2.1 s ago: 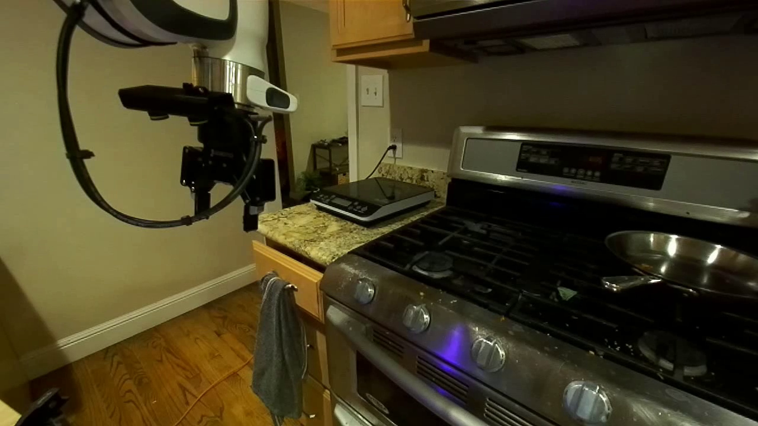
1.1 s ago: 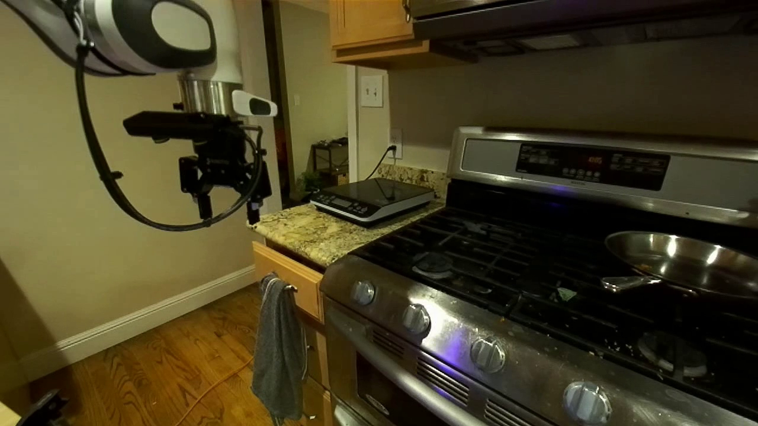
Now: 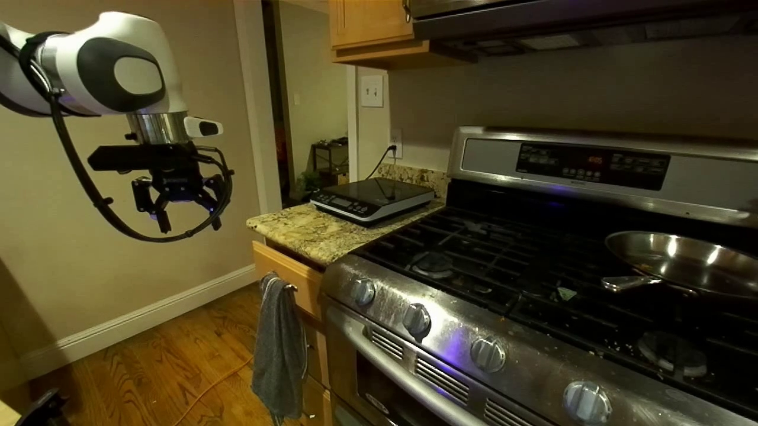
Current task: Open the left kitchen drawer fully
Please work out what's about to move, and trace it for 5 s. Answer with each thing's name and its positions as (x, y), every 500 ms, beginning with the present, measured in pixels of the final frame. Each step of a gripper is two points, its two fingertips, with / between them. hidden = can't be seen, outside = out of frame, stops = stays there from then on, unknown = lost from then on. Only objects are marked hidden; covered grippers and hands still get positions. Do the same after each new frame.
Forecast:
gripper: (218, 227)/(171, 230) (226, 228)/(181, 238) (235, 221)/(197, 238) (240, 212)/(204, 231) (251, 224)/(216, 242) (266, 243)/(234, 261) (276, 241)/(248, 262) (272, 246)/(244, 267) (279, 245)/(252, 267) (283, 253)/(257, 275) (285, 252)/(259, 273)

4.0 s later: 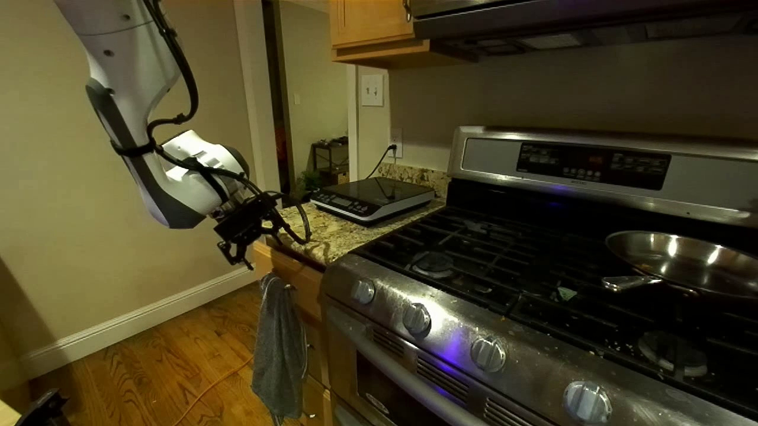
gripper: (279, 245)/(252, 267) (283, 253)/(257, 275) (285, 252)/(259, 273) (283, 255)/(258, 276) (281, 255)/(256, 276) (262, 260)/(235, 281) (270, 250)/(244, 271) (277, 250)/(252, 272) (280, 248)/(256, 271) (281, 252)/(256, 275) (283, 255)/(258, 277)

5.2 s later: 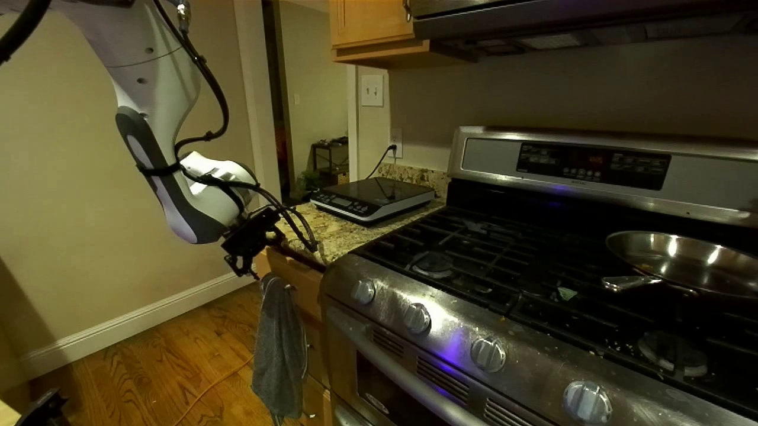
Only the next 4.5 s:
wooden kitchen drawer: (289, 278) (288, 279) (286, 281) (284, 283) (274, 289) (265, 295) (258, 300) (253, 302) stops
gray towel: (278, 348) (276, 350) (274, 351) (269, 354) (250, 362) (231, 369) (218, 375) (210, 378) stops
gripper: (283, 255)/(258, 277) (283, 255)/(258, 278) (282, 255)/(257, 278) (271, 259)/(246, 282) (252, 277)/(222, 299) (234, 275)/(200, 297) (207, 280)/(167, 298) (212, 265)/(171, 281) (227, 238)/(186, 250) (230, 232)/(189, 243)

